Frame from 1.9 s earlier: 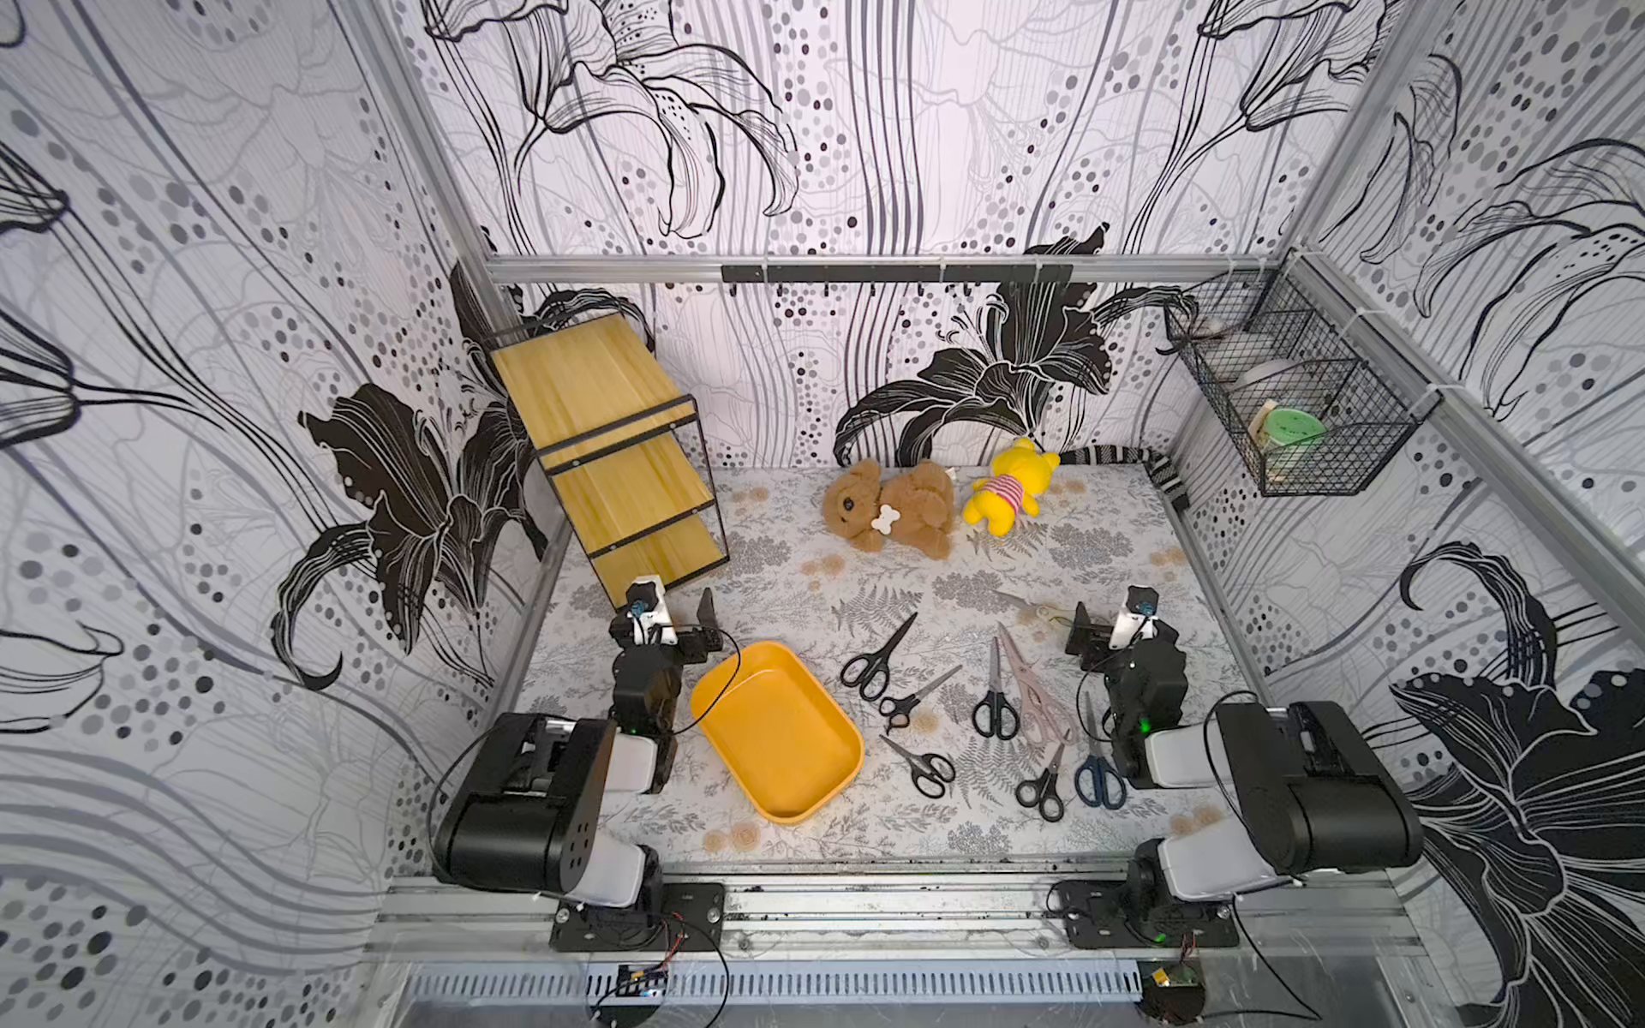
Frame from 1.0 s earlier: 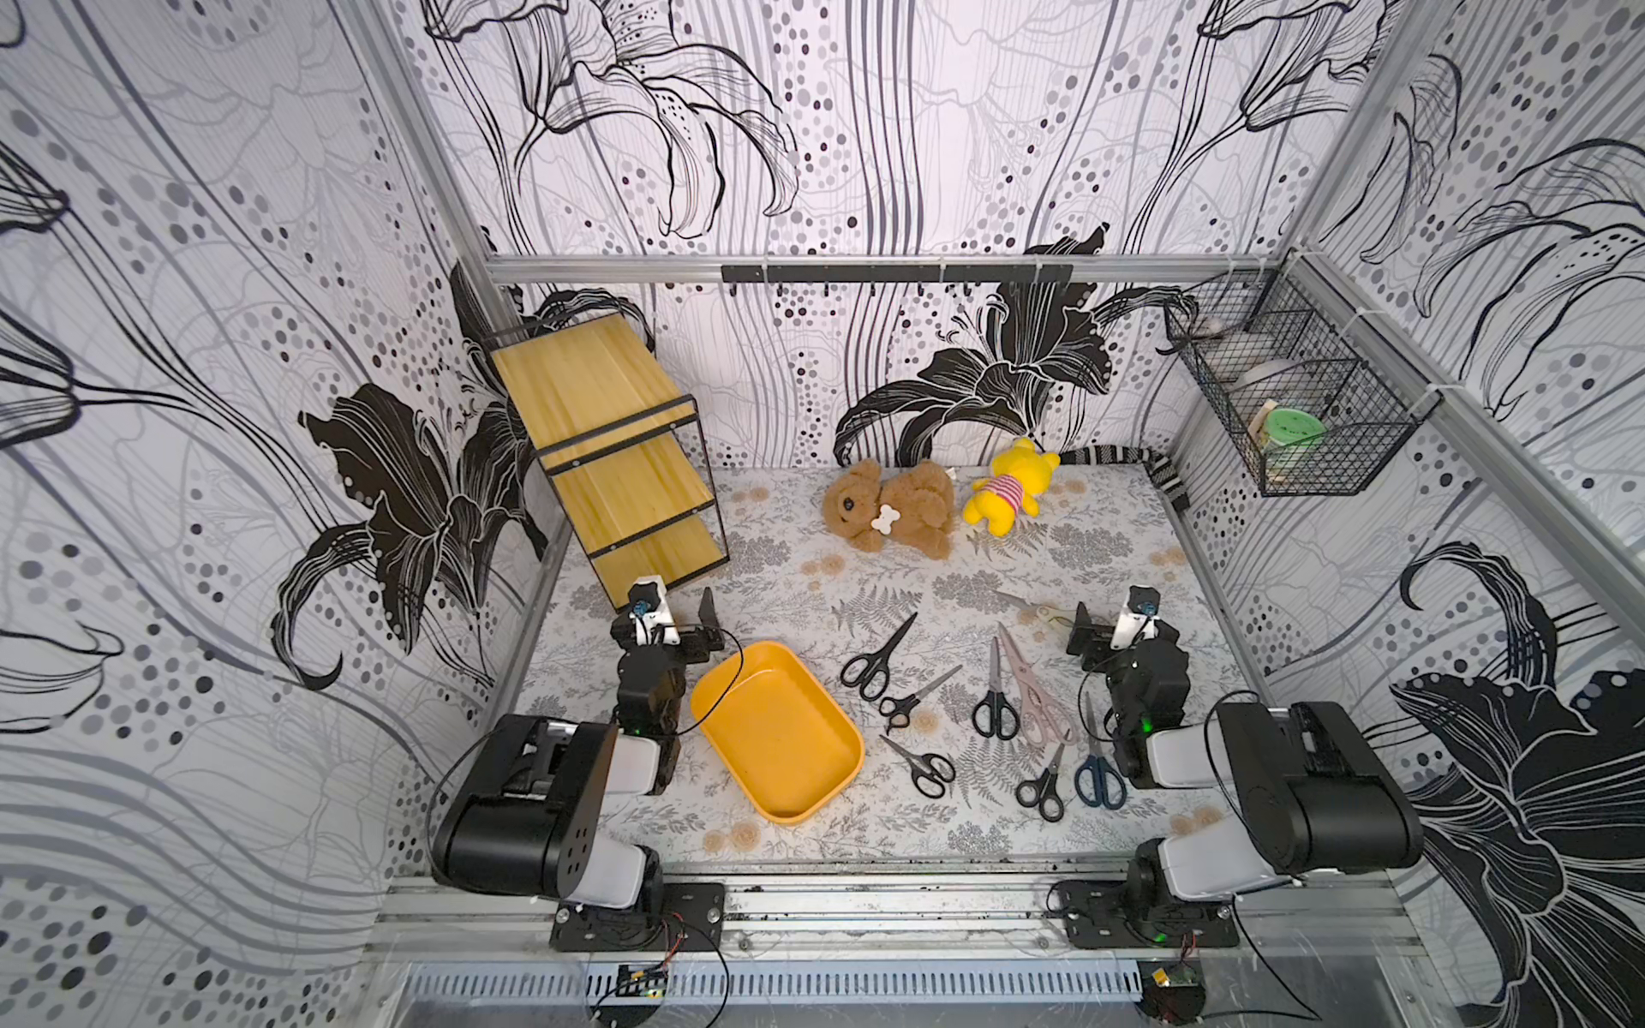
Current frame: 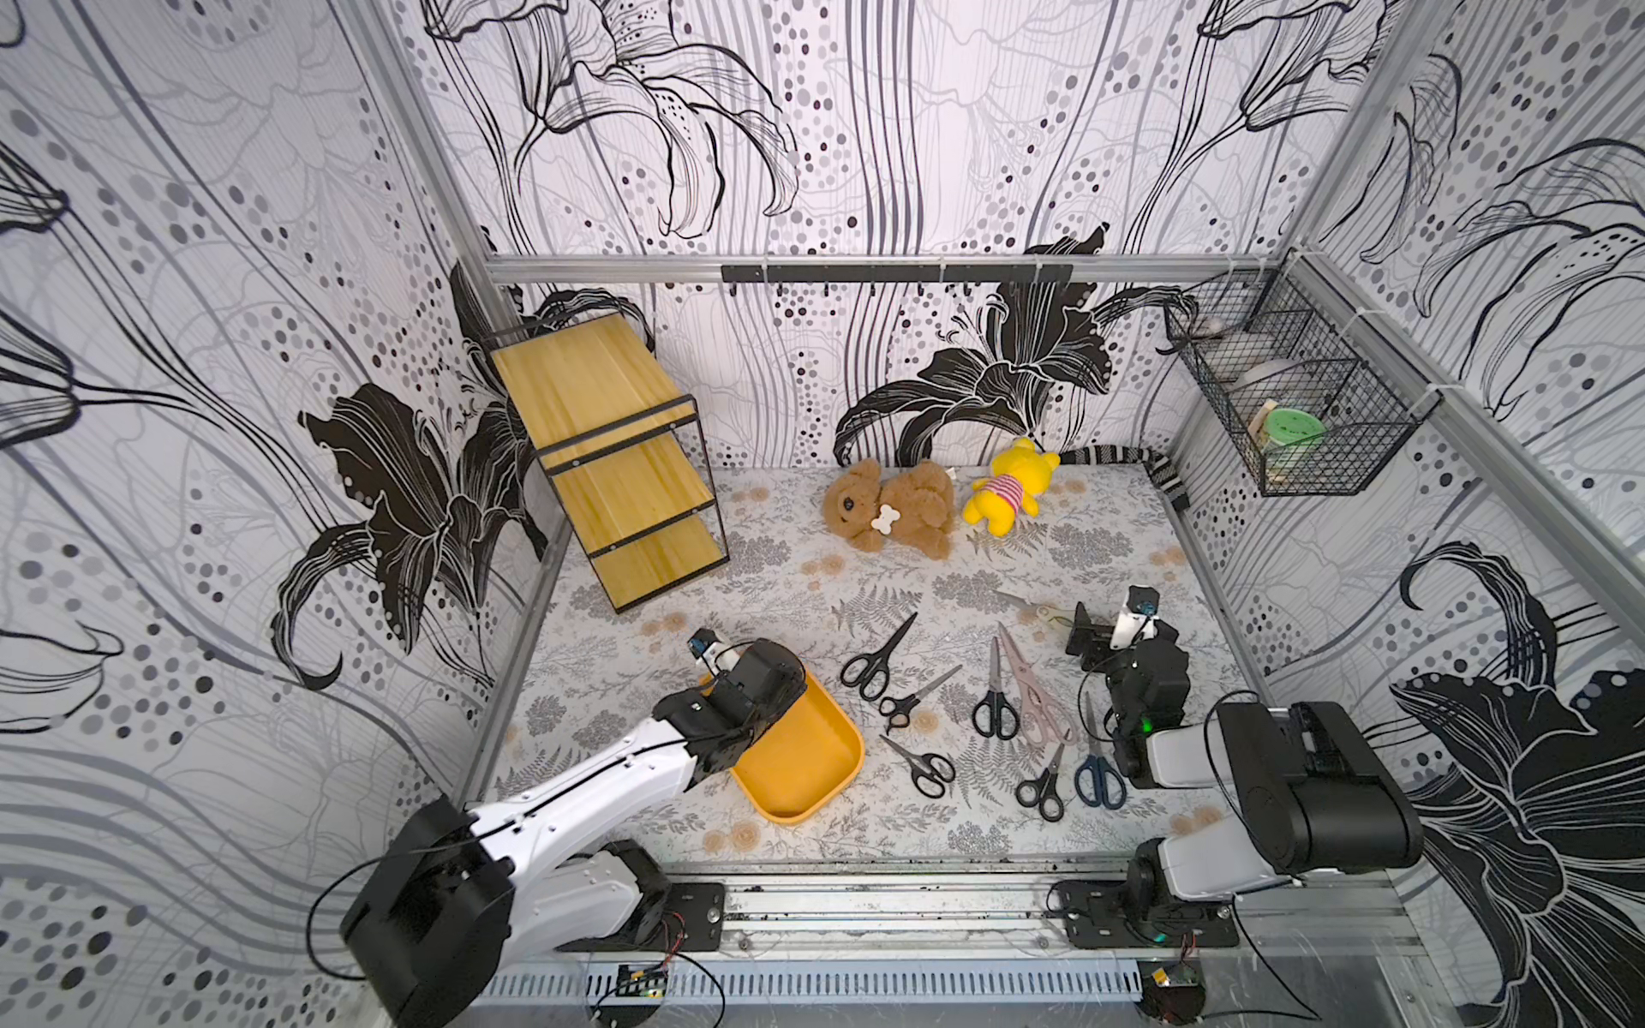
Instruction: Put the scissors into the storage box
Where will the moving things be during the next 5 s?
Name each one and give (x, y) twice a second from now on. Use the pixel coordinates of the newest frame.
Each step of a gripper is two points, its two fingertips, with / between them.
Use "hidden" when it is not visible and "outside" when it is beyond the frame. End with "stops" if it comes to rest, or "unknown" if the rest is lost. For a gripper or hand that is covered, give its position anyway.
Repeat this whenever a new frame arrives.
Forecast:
yellow storage box: (779, 732) (781, 732) (791, 703) (800, 673) stops
robot's left gripper: (763, 698)/(789, 670) (753, 708)/(762, 690) (785, 642)/(804, 624) (803, 625)/(848, 593) (733, 581)/(781, 545) (694, 627)/(742, 595) (706, 617)/(749, 585) (706, 614)/(747, 580) stops
robot's right gripper: (1079, 606)/(1141, 612) (1079, 606)/(1141, 612) (1079, 606)/(1141, 612) (1078, 606)/(1141, 612) (1004, 559)/(1056, 557) (911, 624)/(943, 620) (901, 672)/(921, 669) (897, 677)/(913, 674) (896, 676)/(907, 675) (902, 673)/(908, 673) (906, 656)/(909, 656)

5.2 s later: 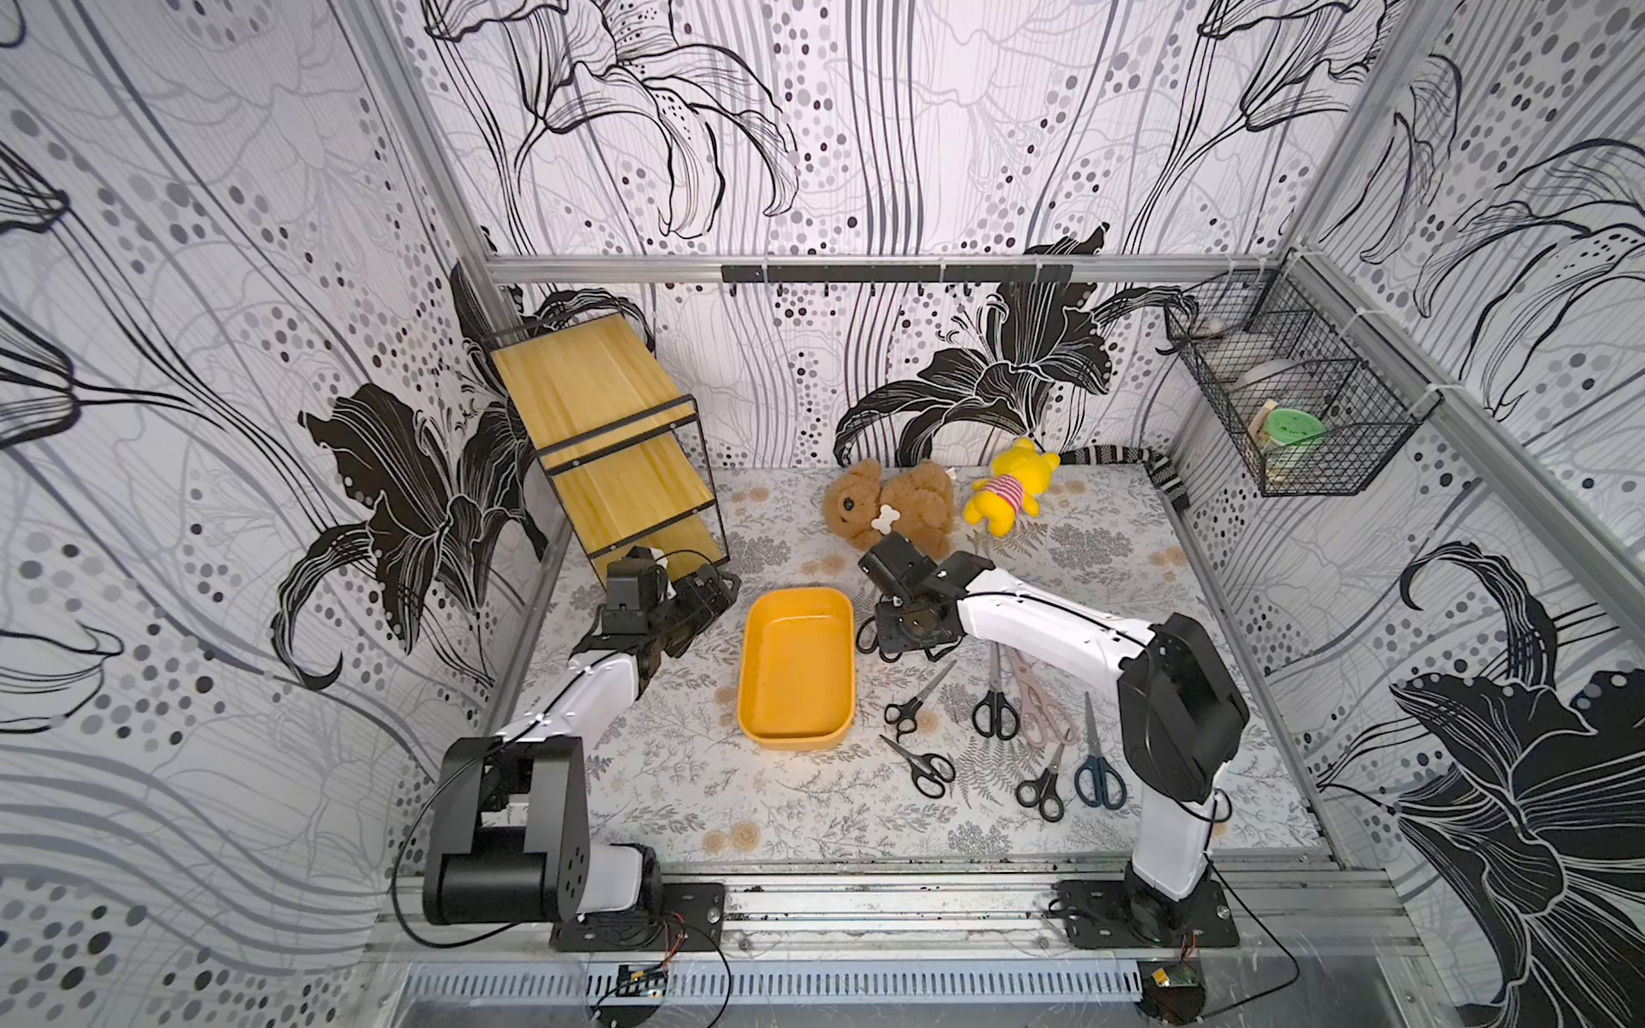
large all-black scissors: (884, 617) (846, 630) (801, 673) (798, 684) stops
robot's right gripper: (902, 634)/(906, 634) (863, 642)/(867, 641) (815, 683)/(818, 681) (814, 696)/(817, 694) (808, 703)/(824, 695) (845, 662)/(862, 659) (924, 730)/(939, 732) (909, 728)/(923, 731) (910, 724)/(922, 728) stops

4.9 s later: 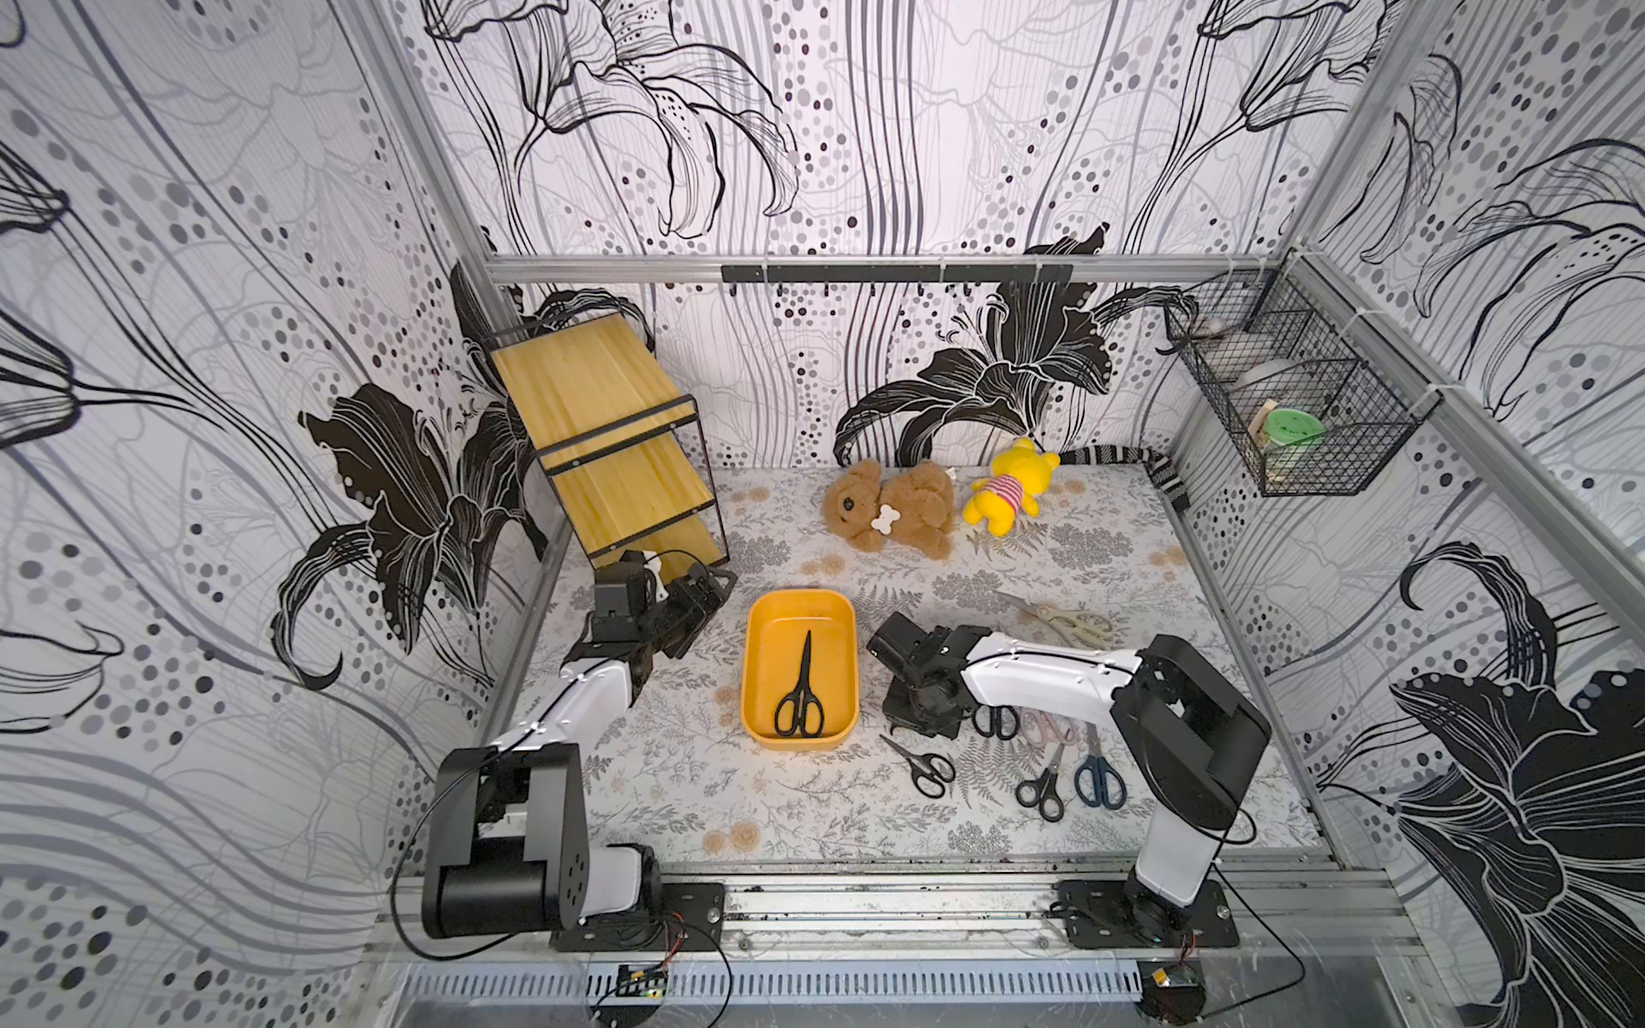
slim black-handled scissors: (915, 702) (915, 699) (907, 653) (820, 627) (792, 666) (786, 676) stops
robot's left gripper: (702, 615)/(732, 575) (702, 615)/(732, 575) (703, 615)/(732, 575) (700, 619)/(730, 578) (692, 619)/(720, 577) (686, 619)/(714, 576) (685, 618)/(713, 577) (745, 631)/(787, 602) (767, 648)/(815, 622) stops
robot's right gripper: (908, 720)/(914, 723) (914, 716)/(918, 717) (908, 661)/(912, 662) (824, 641)/(829, 640) (803, 687)/(807, 685) (800, 699)/(811, 694) (799, 682)/(816, 675) (874, 716)/(890, 707) (945, 775)/(961, 767) (952, 779)/(969, 773) (942, 771)/(957, 765)

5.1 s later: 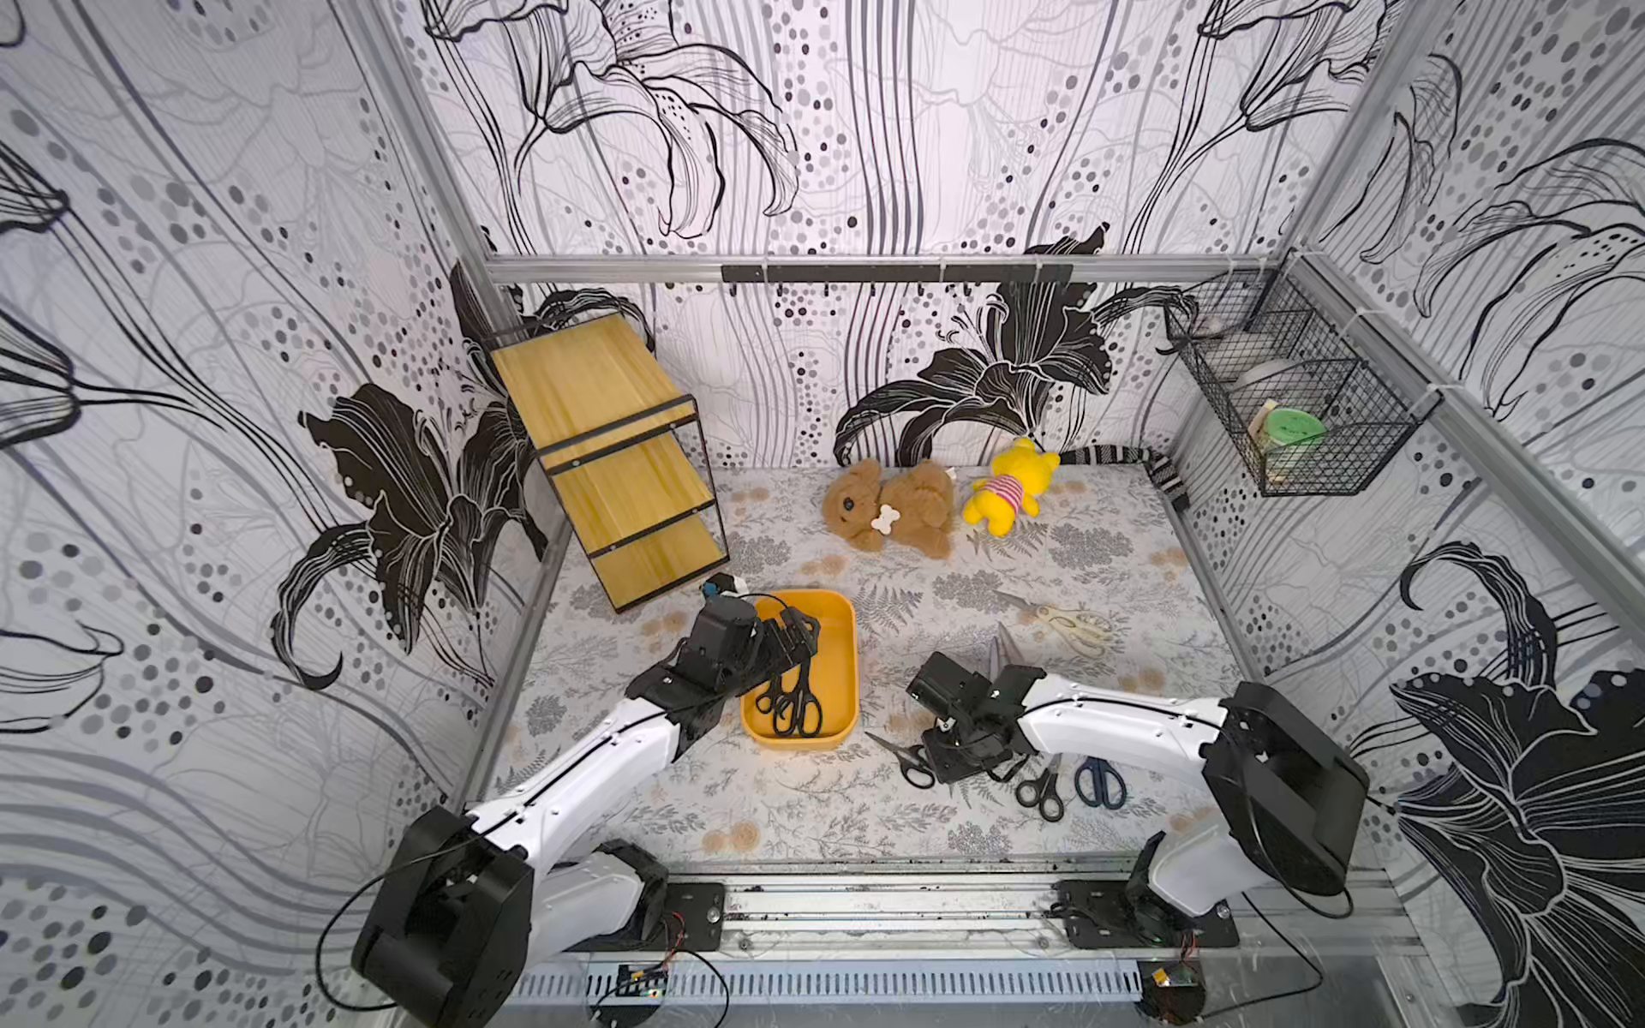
short black-handled scissors: (910, 758) (909, 751) (908, 744) (910, 734) (917, 718) (893, 707) (848, 699) (803, 690) (786, 686) stops
robot's left gripper: (767, 654)/(817, 626) (765, 658)/(815, 629) (762, 663)/(813, 634) (759, 665)/(810, 636) (752, 668)/(803, 638) (723, 678)/(763, 639) (705, 690)/(738, 646) (704, 687)/(737, 644) (704, 691)/(739, 650) (719, 673)/(756, 638) (784, 658)/(833, 640)
robot's right gripper: (939, 767)/(954, 762) (928, 757)/(943, 752) (930, 754)/(942, 750) (935, 745)/(937, 744) (947, 743)/(949, 742) (911, 667)/(914, 666) (824, 680)/(826, 680) (823, 695)/(825, 695) (808, 690)/(825, 690) (833, 640)/(854, 641) (949, 678)/(972, 680)

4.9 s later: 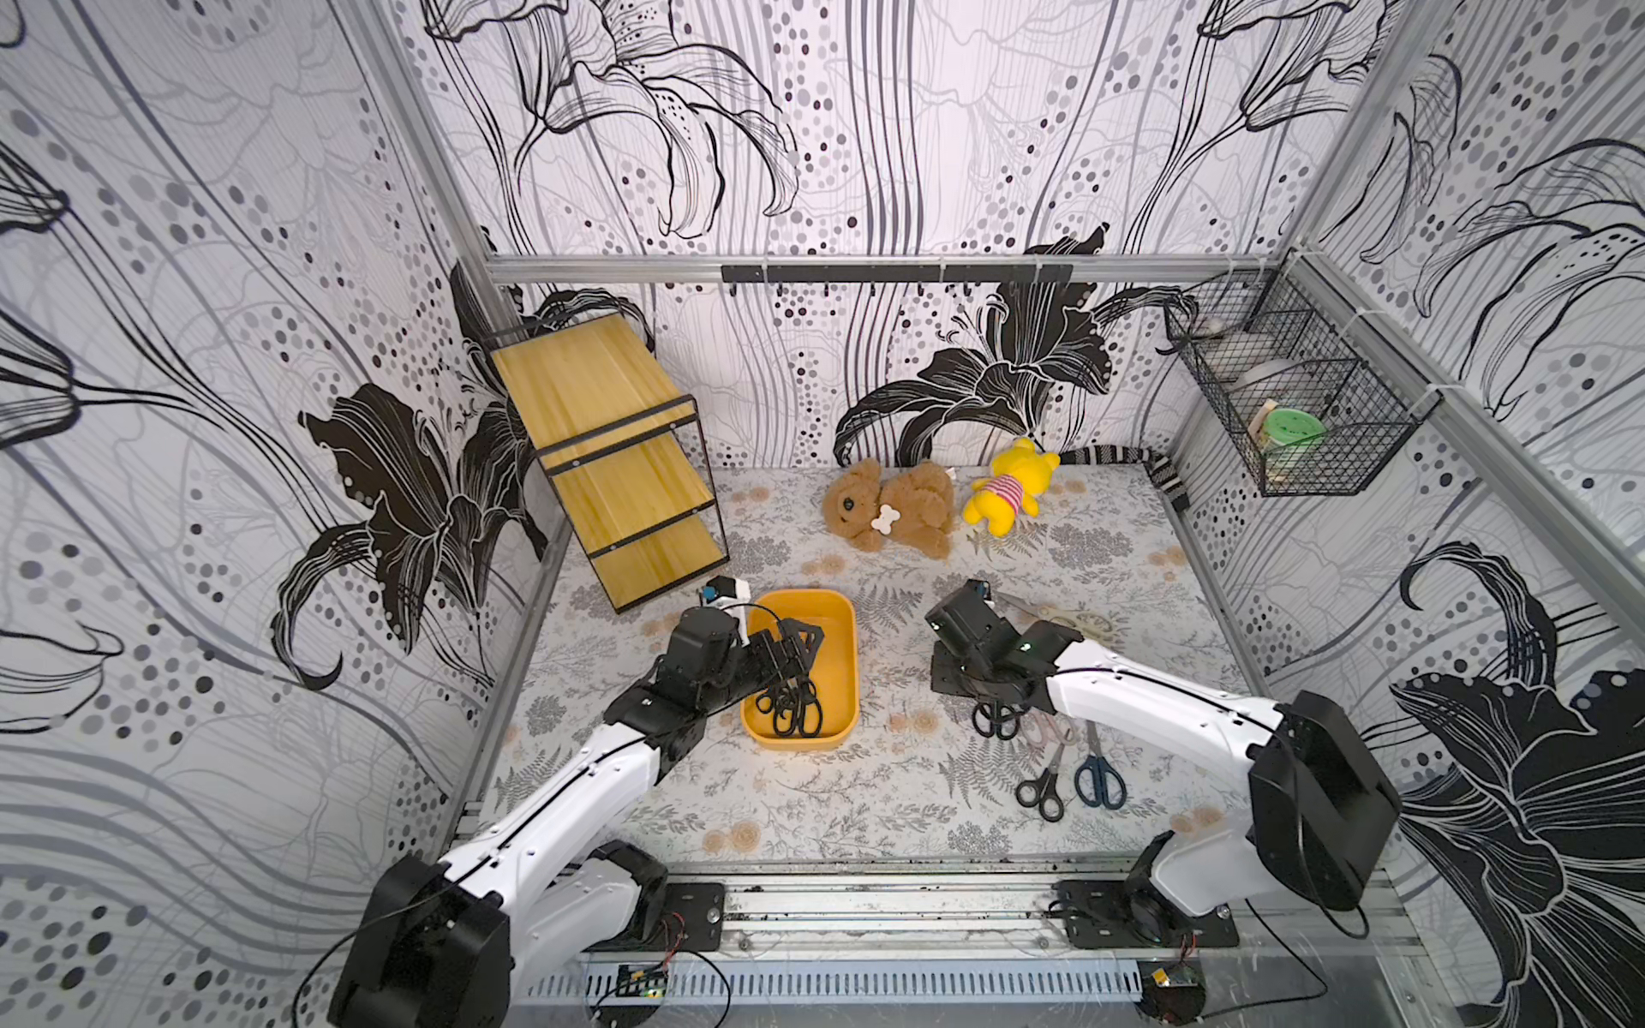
long black-handled scissors: (995, 694) (995, 694) (991, 694) (990, 692) (962, 656) (887, 638) (822, 665) (805, 684) stops
robot's left gripper: (774, 655)/(821, 634) (799, 660)/(854, 648) (782, 663)/(838, 647) (776, 664)/(832, 648) (771, 668)/(825, 648) (712, 672)/(754, 635) (689, 700)/(724, 655) (689, 692)/(723, 648) (688, 695)/(723, 651) (696, 671)/(732, 631) (739, 654)/(782, 623)
robot's right gripper: (938, 670)/(960, 673) (967, 714)/(988, 716) (964, 720)/(980, 721) (967, 715)/(971, 715) (950, 688)/(954, 688) (867, 634)/(871, 634) (797, 687)/(801, 687) (784, 707)/(789, 706) (781, 697)/(800, 694) (854, 648)/(874, 646) (973, 664)/(993, 667)

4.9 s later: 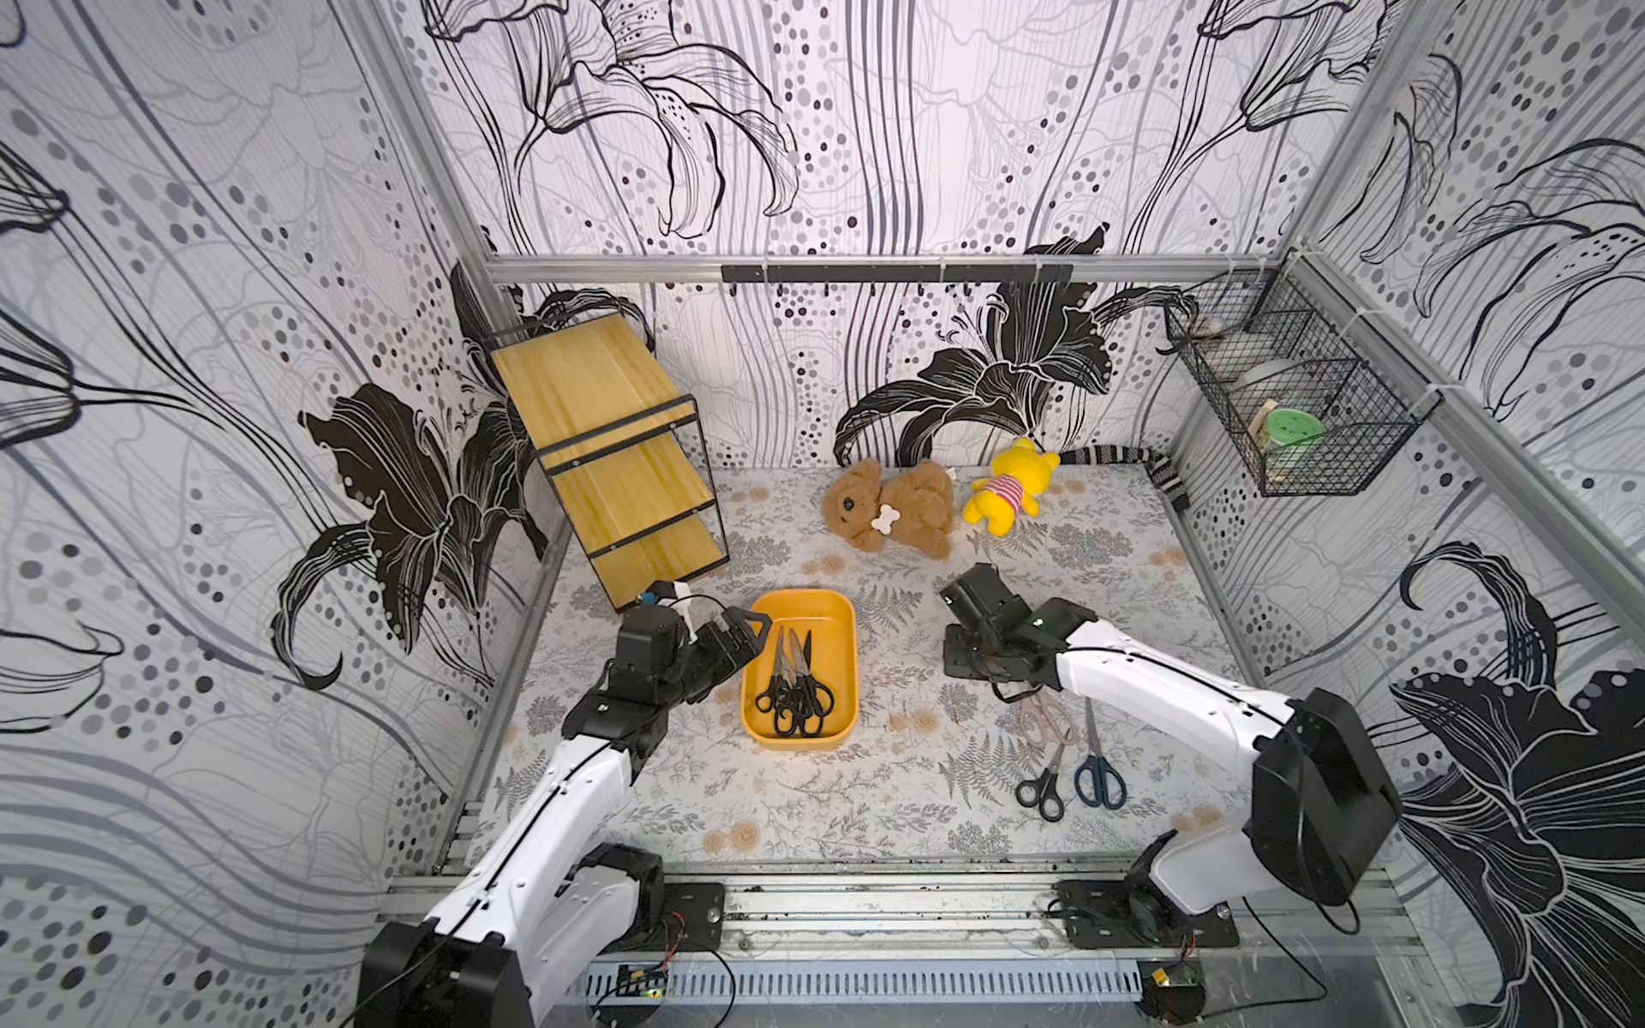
pink scissors: (1031, 689) (1031, 689) (1031, 689) (1031, 689) (1025, 683) (1008, 646) (897, 602) (795, 637) (797, 649) (797, 666) (797, 668)
robot's left gripper: (730, 655)/(771, 622) (769, 662)/(819, 637) (769, 660)/(820, 635) (768, 659)/(818, 635) (766, 663)/(817, 638) (762, 664)/(812, 639) (735, 668)/(781, 635) (699, 682)/(738, 640) stops
robot's right gripper: (952, 656)/(973, 658) (1011, 712)/(1031, 716) (1017, 725)/(1032, 728) (1015, 725)/(1025, 726) (1015, 720)/(1017, 720) (1001, 680)/(1004, 681) (890, 639)/(892, 639) (793, 680)/(795, 679) (787, 684)/(789, 684) (791, 703)/(794, 704) (781, 700)/(799, 704)

